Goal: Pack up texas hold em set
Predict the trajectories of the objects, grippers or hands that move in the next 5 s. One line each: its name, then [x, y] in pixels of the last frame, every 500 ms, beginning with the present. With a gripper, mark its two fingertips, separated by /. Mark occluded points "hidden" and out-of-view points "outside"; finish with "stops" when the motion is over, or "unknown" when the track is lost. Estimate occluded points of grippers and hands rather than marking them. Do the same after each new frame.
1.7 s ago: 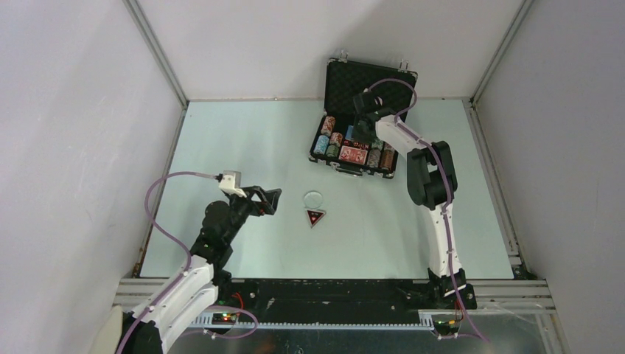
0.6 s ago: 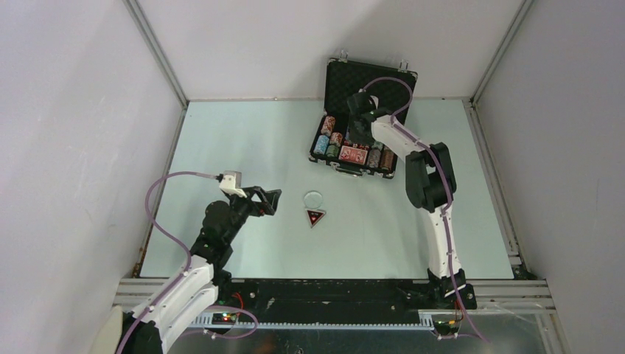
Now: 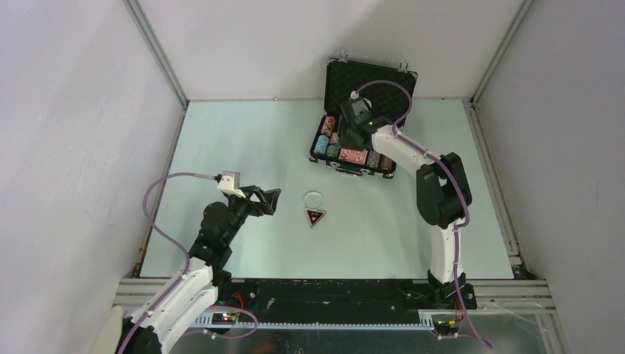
robot's right gripper: [339, 145]/[349, 147] [340, 154]/[349, 157] [343, 154]/[349, 155] [348, 151]/[353, 152] [349, 137]/[354, 138] [350, 141]/[354, 142] [345, 139]/[356, 140] [348, 138]/[355, 138] [353, 136]/[357, 137] stops

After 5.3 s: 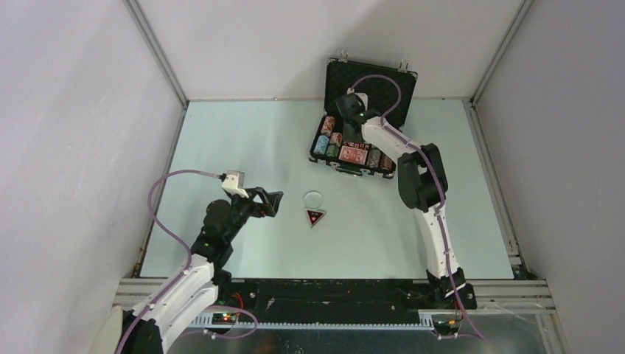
robot's left gripper: [258, 188]/[280, 191] [258, 189]/[281, 192] [259, 189]/[281, 192] [258, 189]/[280, 192] [257, 190]/[280, 191] [269, 198]/[294, 201] [286, 202]/[311, 209] [297, 206]/[322, 214] [304, 208]/[328, 218] stops
robot's right gripper: [353, 139]/[357, 139] [352, 136]/[355, 136] [354, 140]/[356, 140] [351, 136]/[360, 137] [344, 150]/[370, 150] [362, 193]/[389, 191] [368, 189]/[395, 188] [366, 199]/[393, 196] [363, 197]/[389, 193] [365, 195]/[392, 192] [368, 194]/[395, 192]

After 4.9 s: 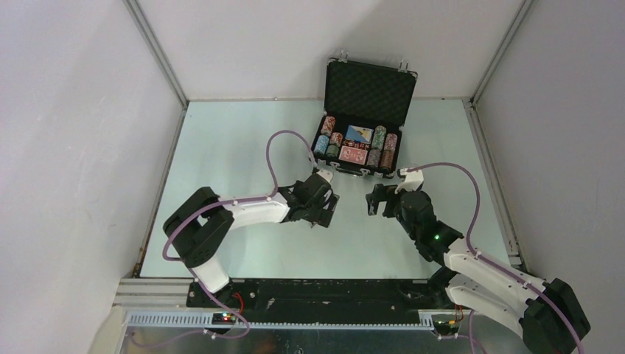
red triangular button: [314, 217] [314, 217] [314, 214] [327, 188] hidden hidden [359, 142] stops
robot's left gripper: [303, 209]/[327, 219] [305, 207]/[326, 216] [304, 212]/[319, 219] [316, 182]/[332, 188] [345, 141]/[361, 146] [336, 144]/[360, 152] [301, 181]/[327, 189] [303, 194]/[326, 201] [308, 196]/[322, 200] [321, 174]/[336, 178] [346, 143]/[361, 148]
robot's right gripper: [368, 194]/[394, 192] [368, 194]/[395, 192] [369, 194]/[395, 192] [374, 193]/[401, 192] [382, 192]/[409, 193] stops

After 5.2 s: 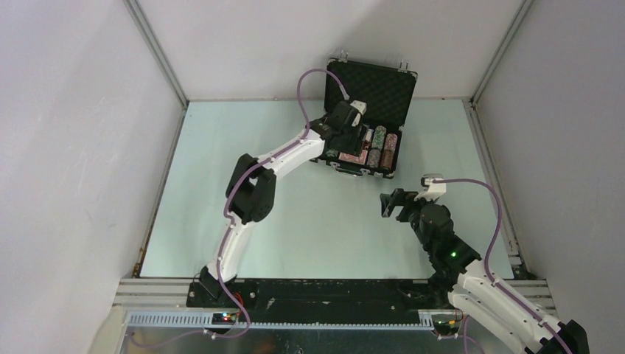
robot's left gripper: [344, 146]/[361, 151] [328, 149]/[351, 157] [346, 151]/[346, 151] [352, 159]/[352, 159] [352, 156]/[352, 156] [344, 157]/[344, 157] [343, 164]/[343, 164] [352, 154]/[352, 154] [329, 164]/[329, 164] [288, 178]/[312, 183] [276, 175]/[301, 179]
robot's right gripper: [382, 194]/[408, 194] [384, 193]/[410, 194] [384, 193]/[410, 194] [384, 193]/[410, 194] [385, 192]/[411, 194] [385, 193]/[411, 194] [384, 193]/[410, 194] [384, 193]/[410, 194] [385, 193]/[410, 195] [420, 145]/[435, 162] [430, 99]/[434, 113]

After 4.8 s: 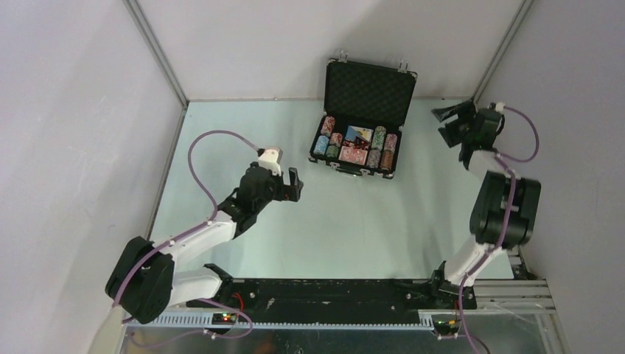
black poker case: [362, 119] [362, 119] [360, 125] [355, 144] [355, 144] [355, 144] [355, 144] [352, 153] [346, 163] stops
robot's left gripper: [277, 178]/[302, 183] [276, 171]/[301, 175] [274, 171]/[300, 175] [274, 170]/[299, 175] [273, 170]/[299, 175] [274, 173]/[300, 177] [274, 172]/[299, 176] [278, 173]/[302, 178] [284, 176]/[307, 183] [290, 177]/[312, 186] [311, 180]/[330, 191]
robot's right gripper: [433, 110]/[439, 127] [417, 85]/[421, 96] [395, 99]/[398, 106] [393, 117]/[398, 126] [381, 115]/[400, 125] [374, 120]/[397, 124] [365, 116]/[387, 118] [360, 133]/[377, 132] [353, 147]/[376, 143] [352, 169]/[352, 169] [348, 170]/[348, 170]

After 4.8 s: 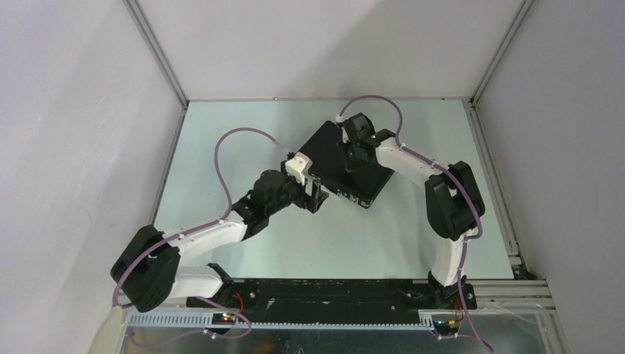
robot's left gripper: [307, 179]/[327, 193] [317, 173]/[336, 180] [352, 193]/[352, 193] [358, 199]/[358, 199] [348, 211]/[348, 211] [339, 210]/[339, 210] [305, 175]/[305, 175] [301, 169]/[301, 169] [298, 179]/[298, 179] [295, 178]/[295, 178] [299, 172]/[299, 172]
robot's right gripper: [349, 170]/[349, 170] [351, 174]/[351, 174] [352, 180]/[352, 180] [351, 179]/[351, 179] [351, 179]/[351, 179] [352, 180]/[352, 180] [343, 177]/[343, 177] [335, 169]/[335, 169] stops

